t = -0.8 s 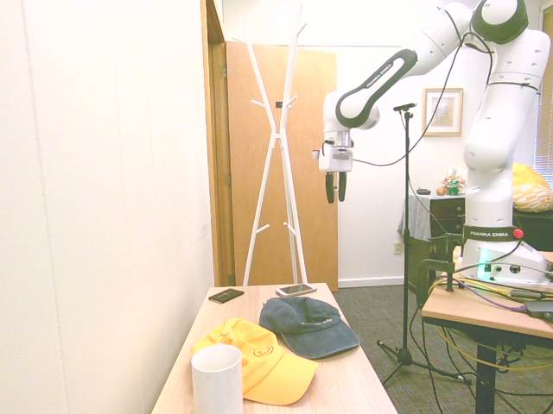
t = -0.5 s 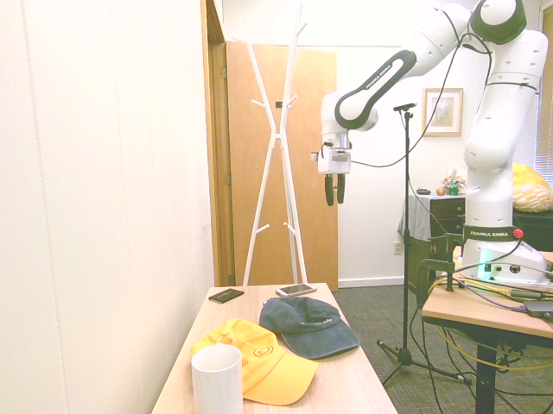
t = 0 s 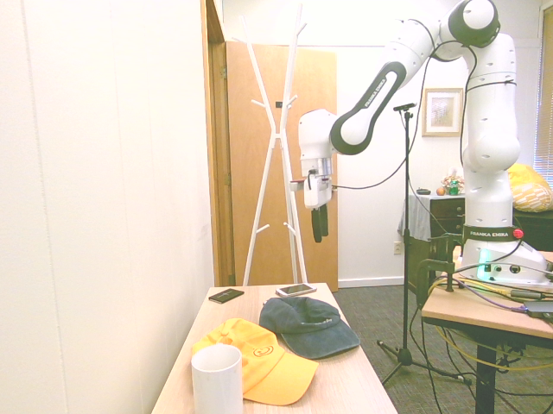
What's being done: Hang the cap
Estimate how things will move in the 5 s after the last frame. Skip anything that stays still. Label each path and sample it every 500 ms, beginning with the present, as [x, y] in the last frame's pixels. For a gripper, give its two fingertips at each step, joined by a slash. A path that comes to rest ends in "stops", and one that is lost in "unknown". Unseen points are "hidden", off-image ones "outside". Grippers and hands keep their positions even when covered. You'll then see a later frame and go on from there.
dark blue baseball cap: [308, 328] [308, 328] [308, 328] [308, 328] [308, 328] [308, 326] [302, 308] [291, 232] [281, 140] [292, 106] [308, 119]
robot gripper: [318, 241]/[325, 236] [304, 281]/[312, 271] [298, 303]/[306, 291] [300, 307]/[308, 296] [302, 307]/[307, 300] [301, 301]/[304, 298] [293, 273]/[296, 271] [283, 195]/[286, 192] [277, 106]/[279, 105] [291, 74]/[293, 72] [310, 88]/[312, 86]

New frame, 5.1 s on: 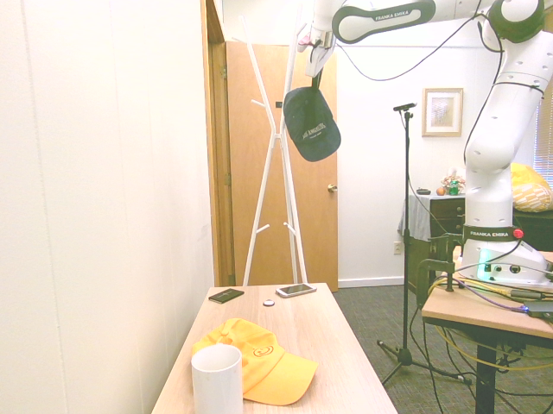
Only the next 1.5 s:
dark blue baseball cap: [311, 123] [297, 130] stops
robot gripper: [314, 92]/[316, 91] [315, 107]/[319, 104] [313, 112]/[320, 106] [312, 116]/[320, 109]

